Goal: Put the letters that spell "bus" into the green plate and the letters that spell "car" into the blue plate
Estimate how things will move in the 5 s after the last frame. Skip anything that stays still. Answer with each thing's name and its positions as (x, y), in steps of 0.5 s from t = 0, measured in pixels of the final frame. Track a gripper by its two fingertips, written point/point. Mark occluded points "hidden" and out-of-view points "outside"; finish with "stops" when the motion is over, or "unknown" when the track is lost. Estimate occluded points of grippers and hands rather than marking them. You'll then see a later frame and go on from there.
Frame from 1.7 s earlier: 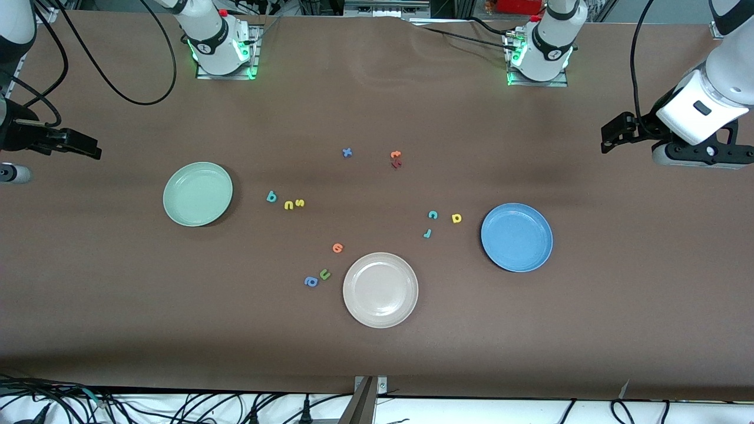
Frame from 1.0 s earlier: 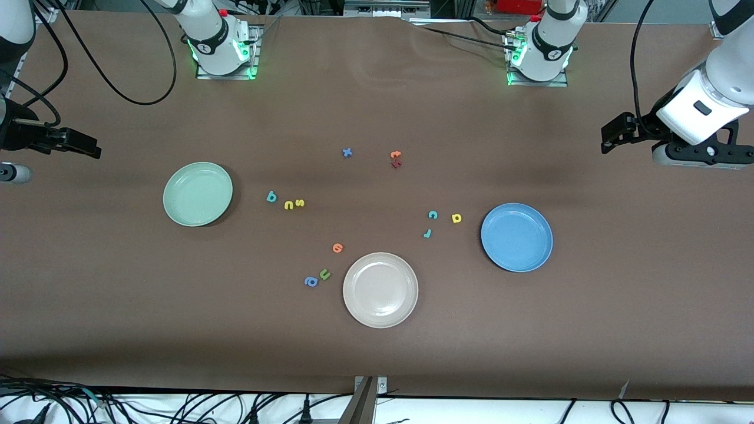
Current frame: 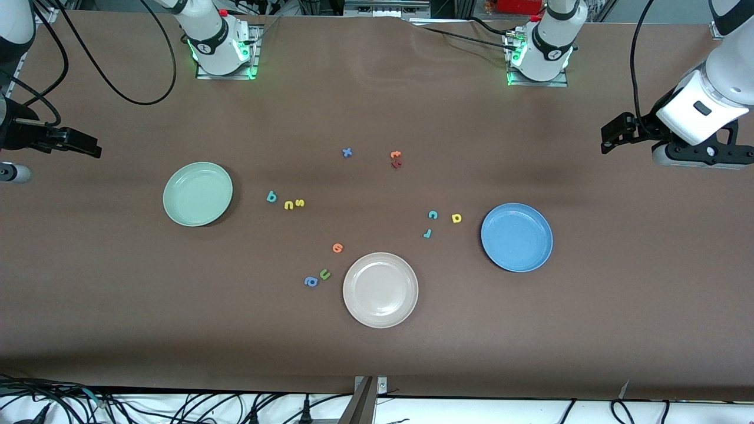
robot's left gripper: (604, 149)/(651, 151) (604, 149)/(651, 151) (604, 149)/(650, 152) (604, 149)/(650, 152) (603, 150)/(649, 152) (603, 150)/(649, 152) (602, 149)/(648, 152) (579, 143)/(620, 161) (504, 167)/(531, 195) (450, 187)/(464, 217) (446, 198)/(453, 227)
robot's right gripper: (54, 150)/(99, 154) (54, 149)/(98, 154) (54, 149)/(98, 154) (53, 149)/(98, 154) (53, 149)/(98, 154) (54, 149)/(98, 153) (54, 149)/(98, 153) (66, 145)/(109, 155) (139, 146)/(176, 165) (209, 165)/(240, 181) (235, 180)/(262, 194)

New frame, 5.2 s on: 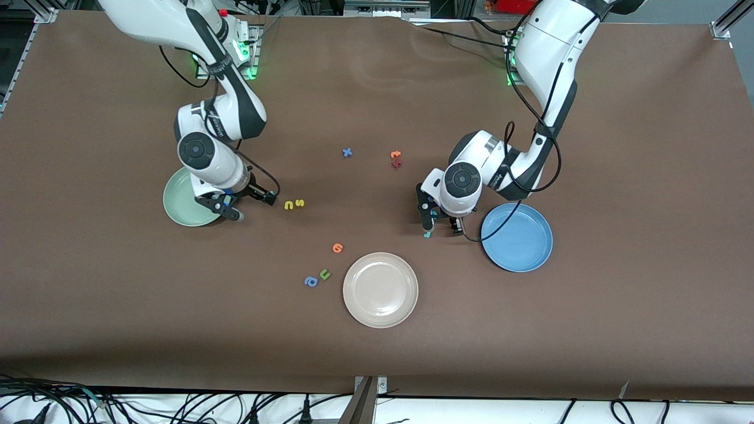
robot's left gripper: (450, 200)/(455, 226) (452, 206)/(456, 228) (453, 212)/(455, 222) (473, 210)/(476, 221) (507, 221)/(512, 238) (459, 199)/(472, 228) (429, 204)/(453, 224) (417, 207)/(440, 220) (415, 208)/(437, 220) (421, 205)/(442, 216) (424, 205)/(440, 214)
robot's right gripper: (245, 189)/(270, 201) (258, 192)/(280, 203) (264, 190)/(281, 198) (266, 188)/(281, 197) (267, 189)/(281, 196) (266, 190)/(280, 197) (266, 190)/(280, 197) (267, 191)/(280, 197) (271, 194)/(274, 195) (271, 194)/(273, 195) (252, 190)/(267, 198)

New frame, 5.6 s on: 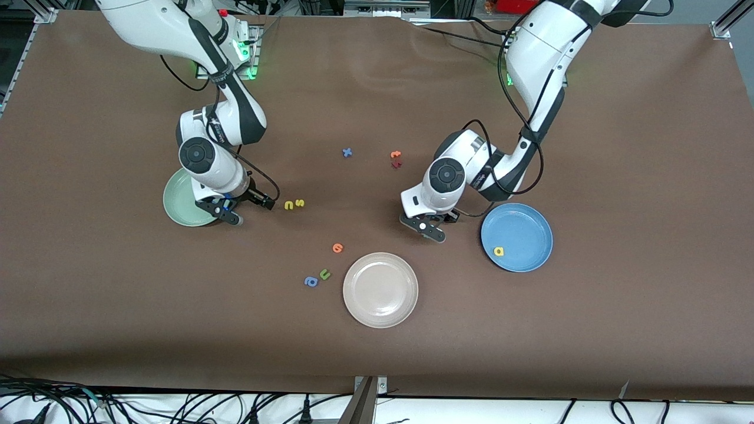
teal letter b: hidden hidden hidden hidden (181, 166) (184, 170) hidden hidden hidden (191, 181) (191, 181)
robot's left gripper: (425, 209)/(438, 217) (437, 214)/(445, 217) (485, 224)/(494, 228) (489, 222)/(513, 236) (446, 217)/(471, 238) (416, 221)/(439, 240) (420, 228)/(430, 236) (423, 230)/(430, 236) (433, 235)/(438, 238) (491, 239)/(497, 243) (523, 235)/(539, 244)
robot's right gripper: (246, 194)/(269, 206) (250, 196)/(270, 207) (258, 201)/(265, 205) (243, 193)/(251, 197) (178, 171)/(188, 175) (179, 173)/(187, 176) (170, 173)/(193, 181) (198, 172)/(225, 188) (256, 186)/(277, 207) (283, 191)/(300, 212) (282, 195)/(295, 212)

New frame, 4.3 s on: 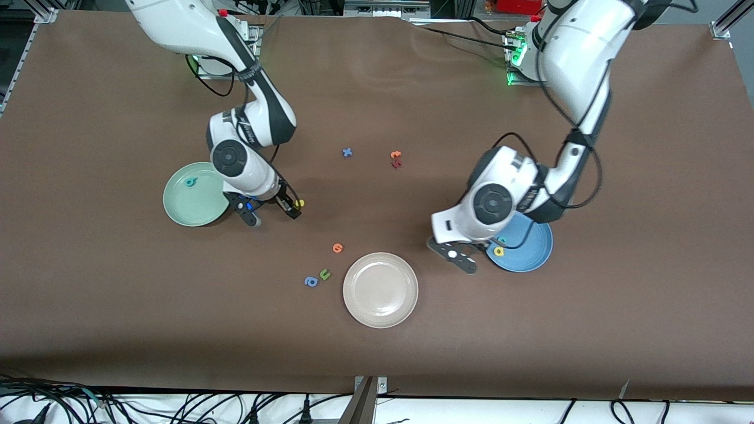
robot's left gripper: (459, 235)/(464, 239) (519, 243)/(526, 247) (524, 222)/(552, 239) (552, 199)/(594, 210) (625, 159)/(673, 163) (610, 140)/(659, 141) (607, 131)/(656, 134) (626, 120)/(675, 122) (629, 118)/(680, 121) (628, 122)/(680, 125) (614, 131)/(664, 136)
robot's right gripper: (279, 190)/(297, 211) (281, 194)/(296, 212) (281, 195)/(294, 211) (282, 196)/(294, 211) (285, 199)/(293, 211) (287, 203)/(292, 210) (280, 199)/(286, 206) (220, 180)/(228, 187) (193, 179)/(201, 184) (190, 177)/(210, 189) (216, 171)/(239, 193)

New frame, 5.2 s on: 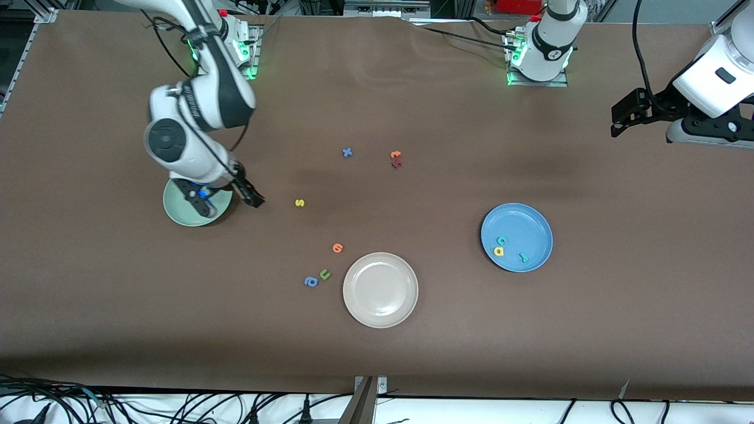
yellow letter s: (299, 203) (299, 203) hidden hidden hidden hidden hidden hidden hidden hidden (188, 205)
robot's left gripper: (614, 132)/(664, 137) (610, 138)/(660, 144) (600, 152)/(648, 157) (601, 153)/(648, 159) (604, 153)/(652, 159) (604, 148)/(652, 154) (604, 146)/(652, 152) (610, 146)/(659, 151) stops
robot's right gripper: (240, 175)/(260, 199) (282, 190)/(298, 211) (292, 194)/(306, 214) (295, 197)/(306, 213) (298, 199)/(307, 213) (301, 203)/(305, 210) (281, 197)/(286, 204) (193, 180)/(201, 186) (168, 195)/(175, 199) (178, 199)/(191, 206) (159, 184)/(187, 198)

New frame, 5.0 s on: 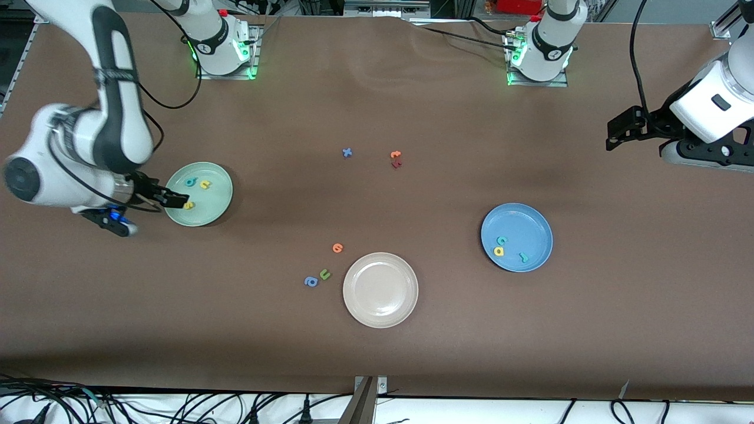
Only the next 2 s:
robot's right gripper: (159, 184)/(187, 198) (117, 160)/(150, 174) (78, 149)/(115, 162) (60, 147)/(100, 158) (58, 153)/(100, 162)

